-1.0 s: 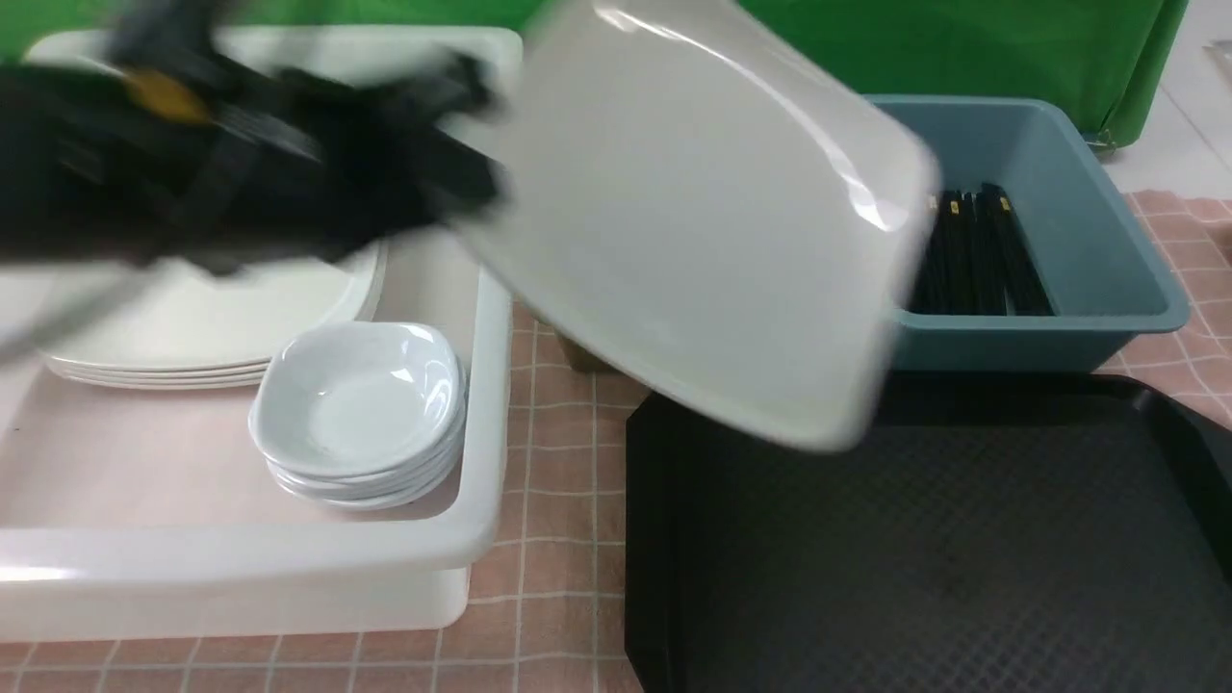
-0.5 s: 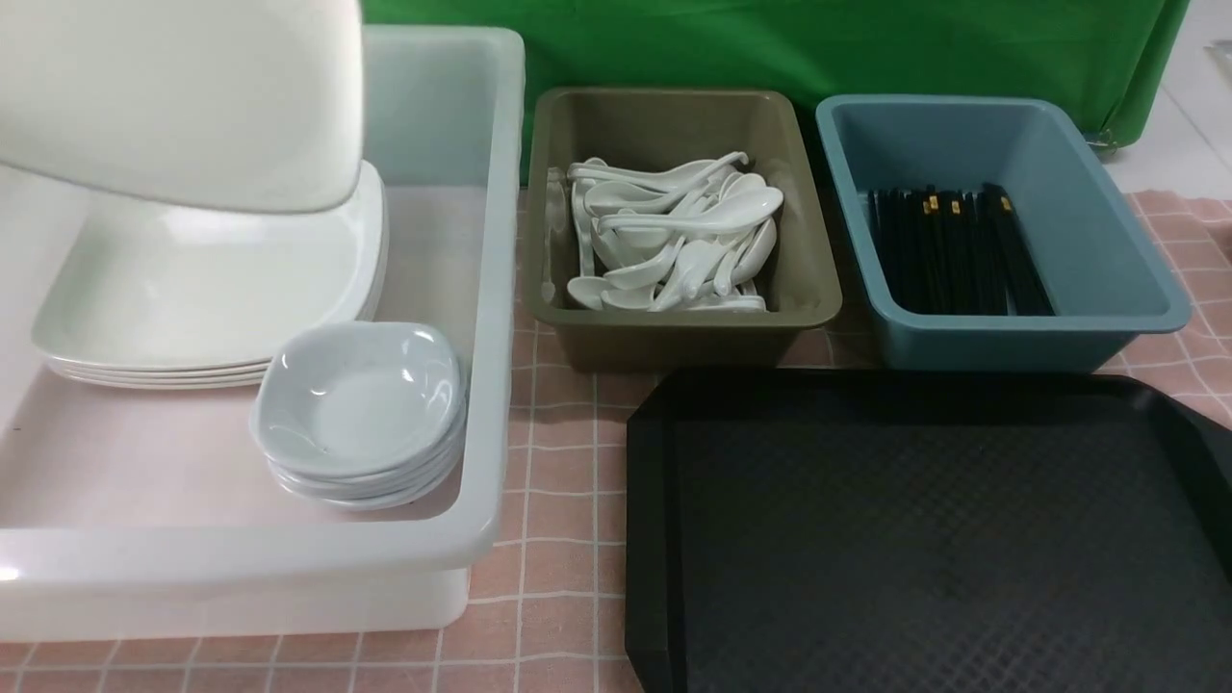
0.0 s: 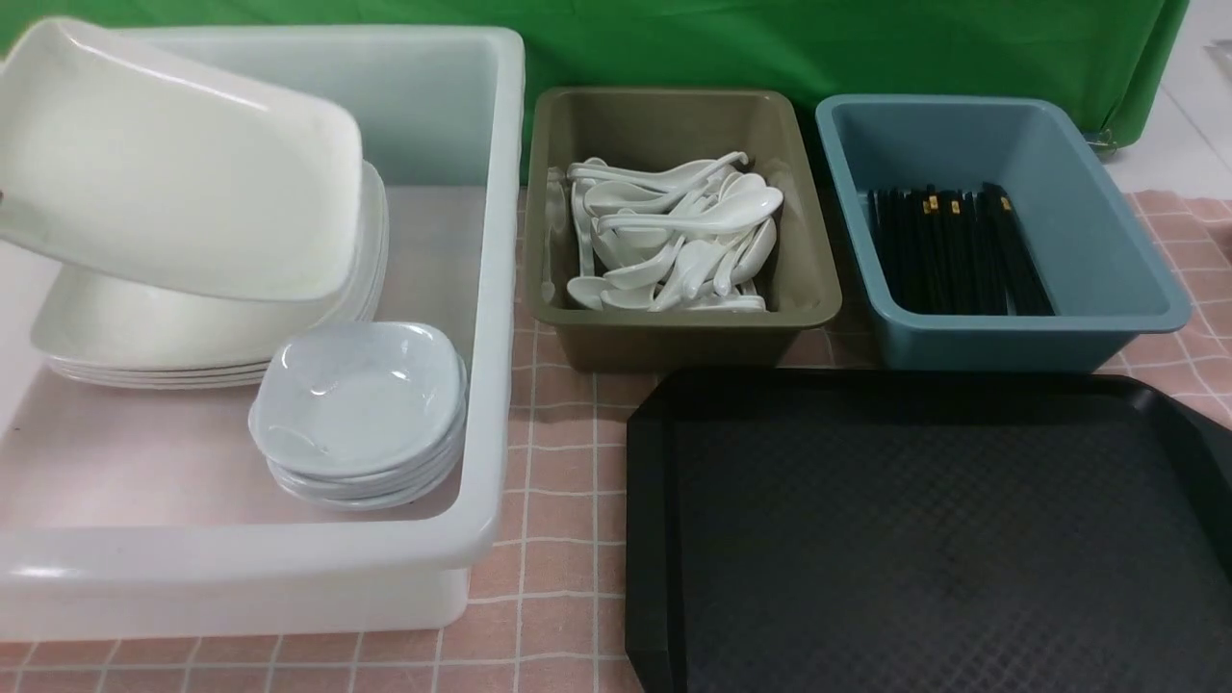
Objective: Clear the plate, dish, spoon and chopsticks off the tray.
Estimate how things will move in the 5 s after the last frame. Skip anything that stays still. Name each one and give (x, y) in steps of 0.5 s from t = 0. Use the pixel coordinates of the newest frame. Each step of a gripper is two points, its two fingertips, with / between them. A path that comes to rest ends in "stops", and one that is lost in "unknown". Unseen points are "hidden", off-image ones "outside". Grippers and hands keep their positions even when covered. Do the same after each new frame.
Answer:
white rectangular plate: (173, 166) (187, 196) (200, 227) (214, 258) stops
robot's left gripper: outside (17, 238)/(24, 229) outside (68, 134)/(69, 133) (250, 138)/(250, 138) (241, 142)/(242, 142) (241, 140)/(242, 140) (240, 185)/(241, 185) (212, 287)/(214, 287) (138, 527)/(139, 527) (80, 463)/(82, 463)

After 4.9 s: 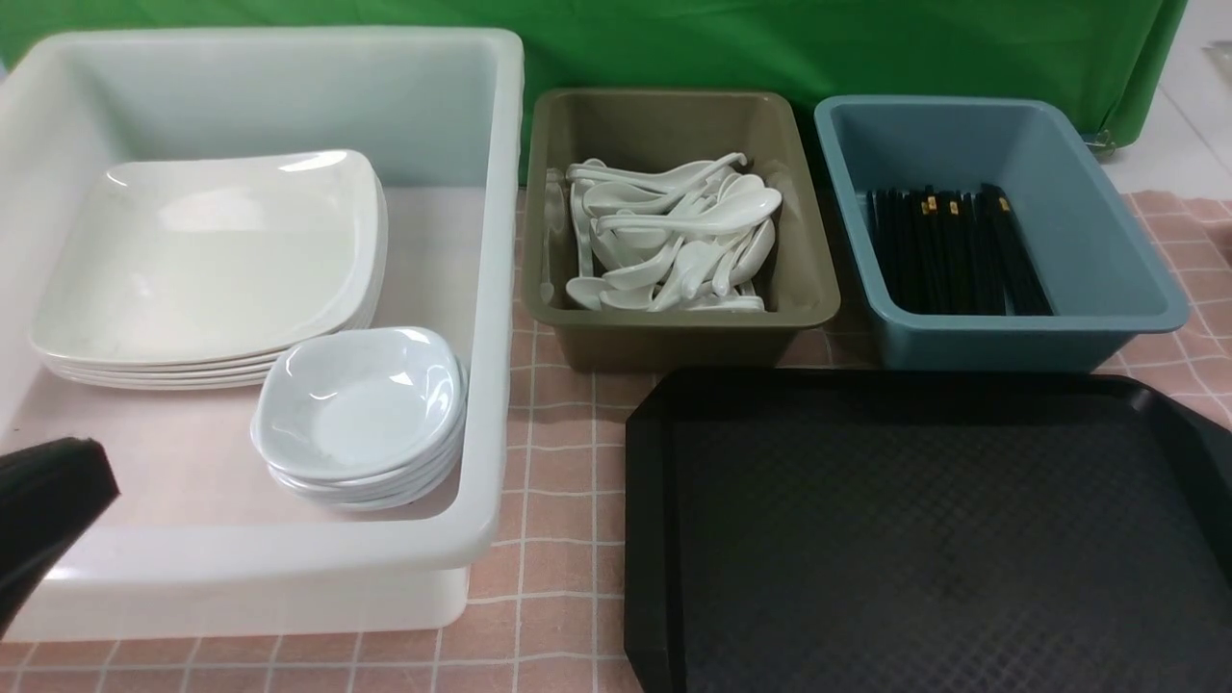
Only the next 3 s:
robot's left gripper: (84, 466)/(86, 466) outside outside (30, 604)/(33, 604) stops

